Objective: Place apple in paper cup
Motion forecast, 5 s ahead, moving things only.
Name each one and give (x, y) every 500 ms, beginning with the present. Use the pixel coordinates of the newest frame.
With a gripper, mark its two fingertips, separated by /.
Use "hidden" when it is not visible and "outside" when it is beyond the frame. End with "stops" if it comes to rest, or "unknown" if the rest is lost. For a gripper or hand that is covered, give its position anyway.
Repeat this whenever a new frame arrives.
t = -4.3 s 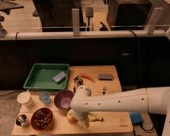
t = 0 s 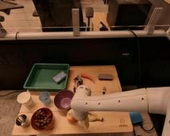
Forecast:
orange-red apple: (73, 117) (73, 117) (73, 117) (74, 118) (75, 119) (76, 121) (77, 121) stops
robot's right gripper: (86, 127)/(69, 116) (86, 127)/(69, 116) (86, 127)/(69, 116) (86, 127)/(69, 116) (81, 123)/(73, 118) (78, 121)/(77, 120) (83, 124)/(73, 117) (86, 125)/(69, 114) (83, 122)/(66, 111) (82, 121)/(65, 111) (79, 123)/(67, 116)

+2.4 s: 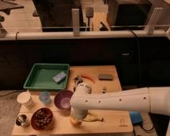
orange-red apple: (76, 120) (76, 121) (77, 122) (76, 122) (76, 122) (76, 122) (75, 122) (75, 119) (74, 116) (72, 112) (69, 111)
robot's right gripper: (78, 121)/(77, 120) (82, 124)/(74, 118) (86, 125)/(69, 114) (84, 123)/(68, 113) (82, 121)/(65, 110) (81, 123)/(66, 115) (79, 125)/(68, 119) (79, 123)/(69, 117) (74, 117)/(73, 116) (72, 113)/(71, 112) (71, 111)/(69, 111)

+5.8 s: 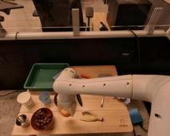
orange-red apple: (66, 111) (64, 112) (62, 114) (55, 105) (42, 95) (30, 89) (24, 89) (23, 92) (24, 95) (24, 98) (24, 98)
robot's right gripper: (66, 112)/(65, 111) (64, 113)/(62, 112) (62, 115)/(60, 114) (58, 112)/(57, 111) (45, 97)/(44, 97) (31, 91)/(30, 91) (23, 91)/(22, 90) (23, 94)/(11, 93) (28, 96)/(4, 94) (28, 97)/(4, 94) (28, 97)/(5, 93)

